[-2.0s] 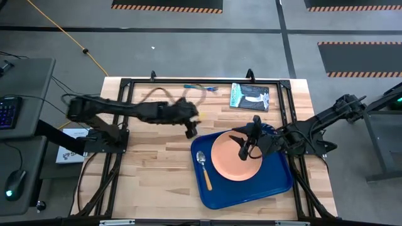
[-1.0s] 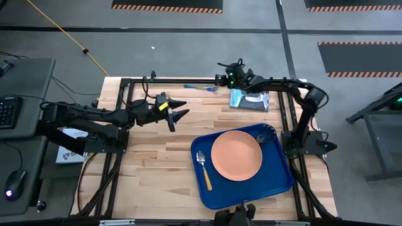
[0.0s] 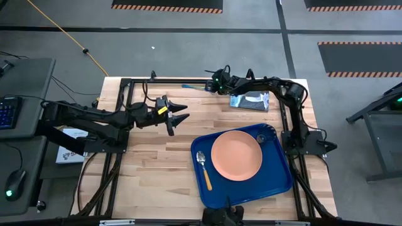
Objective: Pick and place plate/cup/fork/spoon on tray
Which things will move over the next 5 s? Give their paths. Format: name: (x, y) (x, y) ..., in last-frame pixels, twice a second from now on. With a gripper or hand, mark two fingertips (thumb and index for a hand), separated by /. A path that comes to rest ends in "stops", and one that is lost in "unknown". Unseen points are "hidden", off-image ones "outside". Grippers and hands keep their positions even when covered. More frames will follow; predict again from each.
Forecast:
fork with teal handle: (199, 88) (197, 88) (196, 89) (197, 89) (206, 95) (211, 117) (214, 146) (215, 173) (213, 180) (211, 188) (210, 188)
peach plate: (236, 156) (236, 156) (236, 156) (236, 156) (236, 156) (236, 156) (236, 156) (234, 164) stops
spoon with orange handle: (204, 170) (204, 170) (204, 170) (204, 170) (204, 170) (204, 170) (204, 170) (203, 181) stops
robot's right gripper: (211, 88)/(216, 89) (212, 88)/(214, 89) (212, 89)/(212, 89) (210, 84)/(210, 84) (214, 84)/(214, 84) (219, 99)/(219, 99) (216, 134)/(216, 134) (214, 157)/(214, 157) (210, 160)/(210, 160) (207, 166)/(207, 166) (203, 165)/(203, 165)

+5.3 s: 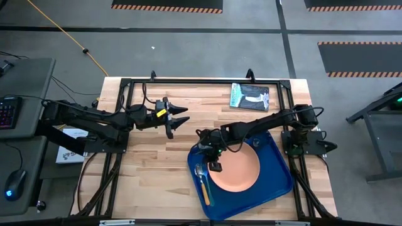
robot's left gripper: (188, 110)/(190, 117) (188, 110)/(190, 117) (188, 111)/(190, 119) (188, 112)/(188, 121) (176, 143)/(176, 144) (166, 133)/(166, 133) stops
robot's right gripper: (203, 163)/(203, 162) (204, 162)/(203, 158) (224, 148)/(224, 143) (235, 150)/(235, 145) (240, 140)/(240, 135) (241, 139)/(241, 134) (246, 136)/(247, 131) (255, 130)/(255, 130) (260, 126)/(260, 126) (254, 134)/(254, 134) (254, 135)/(254, 135)

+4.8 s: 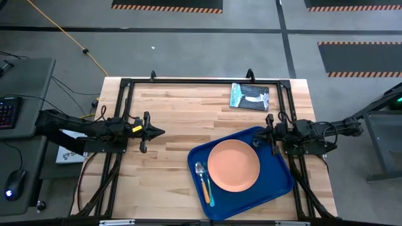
human hand: outside outside outside outside outside outside (0, 188)/(6, 176) (1, 187)/(10, 174) (1, 187)/(17, 172) (0, 187)/(12, 173) (1, 186)/(12, 173)

